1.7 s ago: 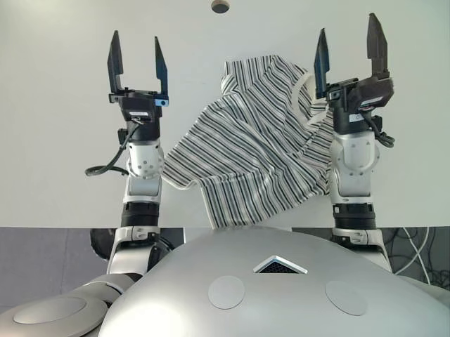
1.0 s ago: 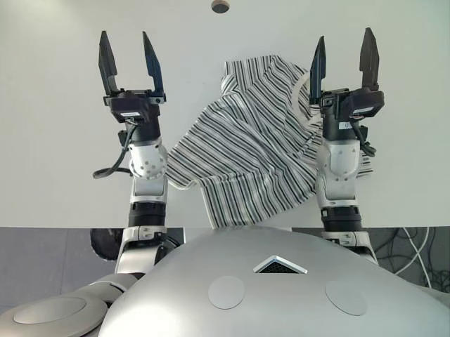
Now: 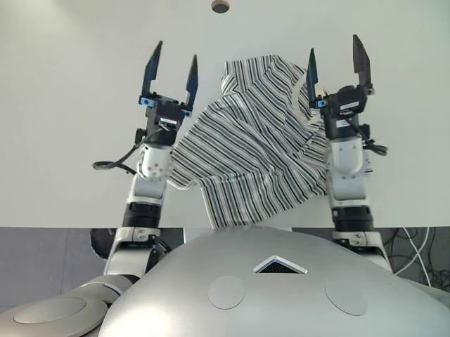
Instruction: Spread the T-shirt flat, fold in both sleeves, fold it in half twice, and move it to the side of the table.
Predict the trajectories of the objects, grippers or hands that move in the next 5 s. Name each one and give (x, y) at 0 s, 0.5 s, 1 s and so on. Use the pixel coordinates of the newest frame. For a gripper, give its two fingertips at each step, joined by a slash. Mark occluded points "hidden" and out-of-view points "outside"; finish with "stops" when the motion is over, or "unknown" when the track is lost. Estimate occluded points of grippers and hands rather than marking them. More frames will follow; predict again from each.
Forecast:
striped T-shirt: (265, 142) (263, 136) (262, 129) (260, 120) (268, 107) (270, 105) (273, 102) (293, 117) (300, 121) (291, 121) (279, 120)
left gripper: (161, 40)/(195, 55) (173, 67)/(197, 83) (185, 95)/(198, 111) (191, 110)/(196, 129) (225, 143)/(228, 166) (229, 110)/(242, 144) (231, 62)/(252, 100) (215, 31)/(236, 60) (237, 26)/(249, 51) (230, 36)/(238, 60) (214, 49)/(219, 72)
right gripper: (312, 48)/(355, 34) (329, 69)/(361, 50) (345, 90)/(368, 66) (358, 94)/(371, 66) (347, 50)/(362, 14) (305, 122)/(324, 91) (294, 162)/(301, 135) (332, 208)/(333, 179) (338, 196)/(345, 159) (335, 184)/(346, 145) (331, 175)/(345, 138)

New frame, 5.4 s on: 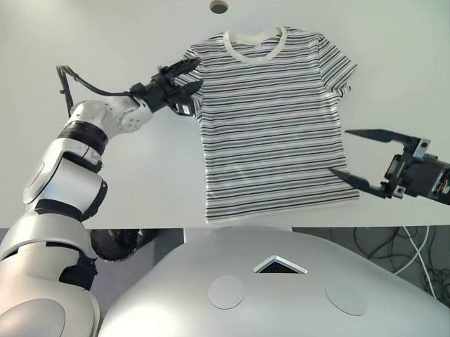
left gripper: (200, 60)/(203, 81) (156, 80)/(172, 84) (166, 84)/(173, 86) (174, 77)/(177, 81) (175, 79)/(177, 83) (176, 80)/(178, 83) (193, 75)/(195, 78) (229, 67)/(232, 69) (261, 54)/(264, 56) (165, 9)/(179, 9) (150, 0)/(162, 0)
right gripper: (328, 168)/(345, 131) (396, 66)/(428, 47) (412, 45)/(448, 31) (403, 46)/(440, 30) (399, 48)/(435, 31) (396, 50)/(432, 34) (386, 55)/(421, 39) (371, 64)/(402, 50) (356, 77)/(385, 63) (351, 69)/(357, 61) (346, 68)/(348, 63)

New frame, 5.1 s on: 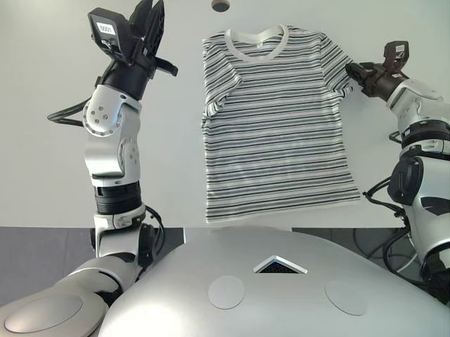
left gripper: (151, 0)/(162, 0) (157, 0)/(169, 1) (165, 2)/(175, 4) (173, 5)/(182, 8) (183, 75)/(190, 82) (198, 170)/(198, 181) (212, 210)/(208, 221) (219, 210)/(214, 219) (219, 209)/(216, 214) (218, 209)/(217, 211) (218, 208)/(216, 210)
right gripper: (345, 68)/(347, 64) (350, 68)/(352, 65) (321, 62)/(323, 58) (296, 64)/(301, 59) (335, 92)/(345, 82) (378, 107)/(389, 96) (374, 107)/(384, 95) (366, 107)/(376, 95) (363, 150)/(369, 140) (362, 189)/(362, 177) (357, 199)/(354, 182)

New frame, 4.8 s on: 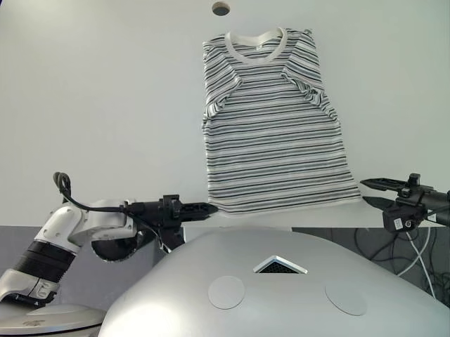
striped T-shirt: (272, 126) (272, 126) (268, 133) (264, 141) (260, 149) (263, 107) (256, 88) (259, 93) (259, 93) (300, 105) (251, 127)
left gripper: (218, 208)/(217, 211) (217, 207)/(216, 210) (206, 209)/(205, 212) (195, 212)/(194, 215) (184, 214)/(183, 218) (180, 71)/(181, 76) (176, 39)/(178, 44) (176, 32)/(185, 55) (159, 0)/(193, 13) (169, 0)/(198, 19) (182, 0)/(204, 29)
right gripper: (362, 197)/(360, 182) (350, 201)/(345, 183) (349, 202)/(345, 188) (348, 202)/(345, 194) (347, 203)/(345, 200) (349, 84)/(349, 79) (325, 47)/(324, 42) (325, 34)/(331, 23) (283, 64)/(287, 53) (335, 105)/(337, 100) (272, 148)/(273, 144)

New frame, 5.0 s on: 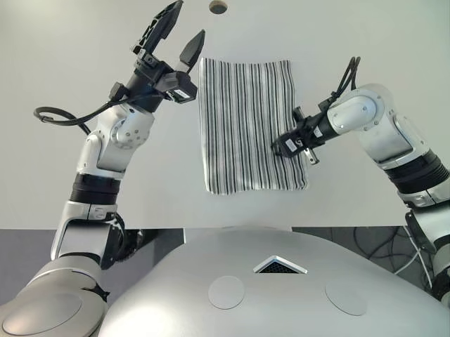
striped T-shirt: (251, 127) (250, 129) (249, 132) (248, 133) (247, 133) (245, 133) (245, 135) (247, 154) (247, 146) (243, 131) (245, 126)
left gripper: (182, 0)/(204, 29) (193, 61)/(205, 87) (204, 121)/(207, 144) (212, 171)/(208, 188) (209, 175)/(207, 179) (207, 180)/(205, 183) (207, 180)/(205, 184) (208, 204)/(206, 208) (202, 161)/(200, 167) (196, 106)/(195, 114) (193, 103)/(198, 121)
right gripper: (272, 148)/(273, 144) (286, 164)/(286, 155) (300, 180)/(299, 166) (307, 195)/(306, 177) (291, 204)/(286, 186) (285, 196)/(277, 176) (279, 185)/(276, 180) (288, 201)/(285, 198) (299, 174)/(296, 167) (292, 117)/(290, 111) (286, 121)/(283, 105)

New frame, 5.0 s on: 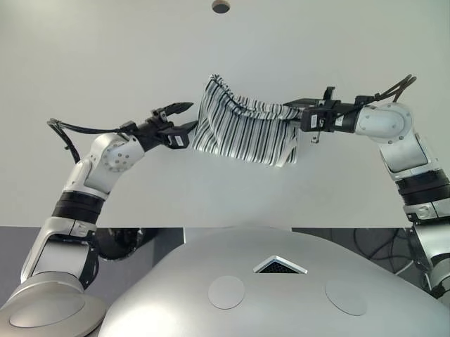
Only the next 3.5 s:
striped T-shirt: (245, 126) (251, 121) (268, 119) (351, 109) (433, 100) stops
left gripper: (193, 103)/(198, 121) (194, 95)/(206, 125) (180, 87)/(202, 119) (128, 51)/(171, 83) (77, 15)/(140, 46) (80, 8)/(151, 30) (99, 1)/(177, 13) (108, 1)/(187, 16)
right gripper: (286, 121)/(283, 105) (297, 76)/(305, 63) (252, 121)/(253, 107) (333, 114)/(336, 105) (415, 107)/(418, 103) outside (327, 5)/(354, 3) (334, 0)/(365, 0)

